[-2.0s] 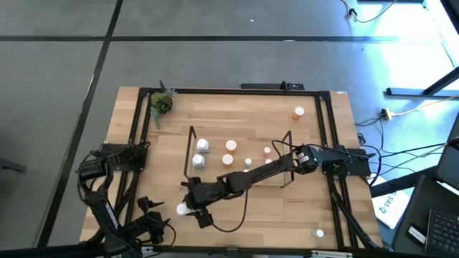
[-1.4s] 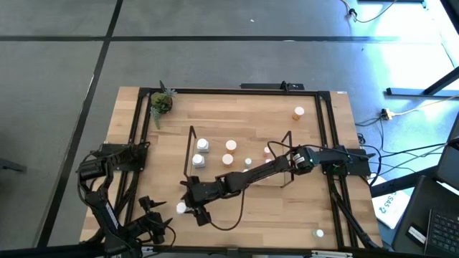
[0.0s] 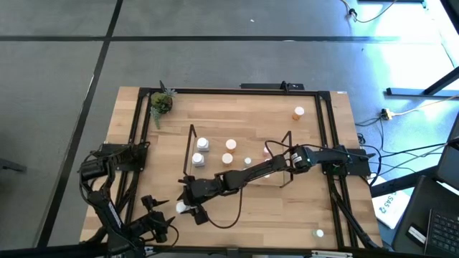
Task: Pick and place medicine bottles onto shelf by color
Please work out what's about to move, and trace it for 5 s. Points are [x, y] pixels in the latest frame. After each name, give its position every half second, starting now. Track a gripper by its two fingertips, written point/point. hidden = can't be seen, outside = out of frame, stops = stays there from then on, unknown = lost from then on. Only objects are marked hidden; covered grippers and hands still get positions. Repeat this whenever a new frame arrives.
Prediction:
white square medicine bottle: [182, 208] [182, 208] [182, 208] [186, 213] [190, 212] [195, 199] [199, 183] [197, 177] hidden hidden hidden
robot's right gripper: [181, 213]/[177, 201] [181, 212]/[178, 203] [181, 213]/[179, 204] [185, 218]/[183, 209] [190, 218]/[189, 208] [196, 200]/[198, 190] [196, 188]/[198, 178] [194, 183]/[195, 173] [194, 181]/[195, 171] [195, 183]/[196, 171] [195, 179]/[196, 167]

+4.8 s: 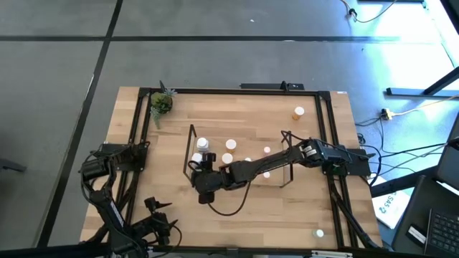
robot's left gripper: [172, 204]/[178, 219] [172, 204]/[178, 219] [172, 204]/[178, 219] [172, 204]/[178, 219] [175, 203]/[181, 219] [182, 197]/[189, 213] [192, 203]/[198, 220] [195, 201]/[203, 219] [197, 198]/[205, 215] [197, 198]/[205, 215] [201, 189]/[209, 206]
robot's right gripper: [195, 181]/[196, 169] [195, 179]/[196, 167] [195, 176]/[196, 165] [195, 179]/[196, 167] [210, 180]/[213, 166] [253, 144]/[260, 132] [278, 111]/[287, 101] [299, 112]/[310, 107] [300, 114]/[311, 112] [293, 117]/[303, 115] [295, 117]/[305, 117]

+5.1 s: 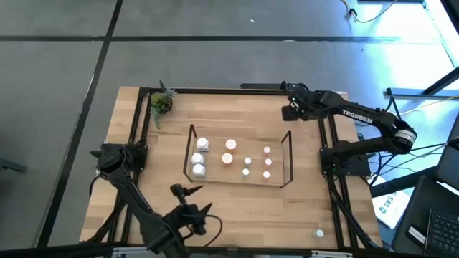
robot's left gripper: [203, 186]/[211, 202] [210, 165]/[220, 179] [209, 165]/[219, 179] [209, 165]/[219, 179] [213, 168]/[223, 182] [217, 171]/[228, 186] [218, 169]/[229, 182] [218, 167]/[229, 181] [219, 163]/[231, 177] stops

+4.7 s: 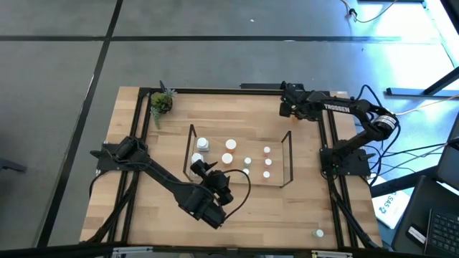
amber bottle with white cap: [296, 113] [296, 113] [296, 113] [296, 113] hidden hidden hidden hidden hidden hidden [308, 130]
robot's right gripper: [291, 114]/[306, 116] [291, 114]/[306, 116] [293, 114]/[304, 116] [294, 114]/[302, 115] [295, 115]/[304, 115] [297, 117]/[305, 116] [298, 117]/[307, 115] [298, 115]/[305, 113] [301, 116]/[308, 114] [304, 121]/[311, 118] [307, 136]/[313, 132]

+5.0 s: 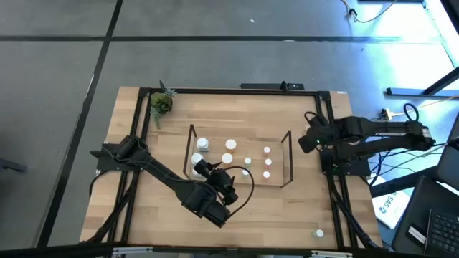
amber bottle with white cap: [308, 130] [306, 145] [304, 162] [306, 185] [295, 207] [288, 218] stops
robot's left gripper: [222, 163]/[234, 176] [222, 163]/[234, 176] [222, 163]/[234, 176] [225, 165]/[238, 178] [225, 165]/[236, 179] [223, 170]/[233, 185] [223, 172]/[232, 187] [226, 173]/[234, 189] [246, 186]/[249, 204] [265, 201]/[265, 220] [277, 206]/[278, 225]
robot's right gripper: [307, 136]/[313, 132] [308, 149]/[313, 144] [305, 168]/[308, 161] [306, 192]/[308, 184] [296, 214]/[297, 206] [291, 223]/[291, 214] [297, 227]/[297, 218] [299, 221]/[300, 212] [300, 212]/[300, 203] [305, 213]/[304, 204] [308, 215]/[306, 206]

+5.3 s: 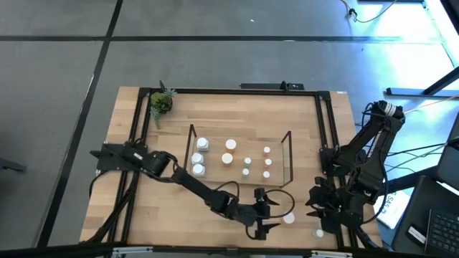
robot's left gripper: [280, 206]/[280, 224] [282, 209]/[282, 227] [285, 214]/[285, 233] [283, 213]/[283, 232] [285, 207]/[286, 225] [286, 204]/[289, 222] stops

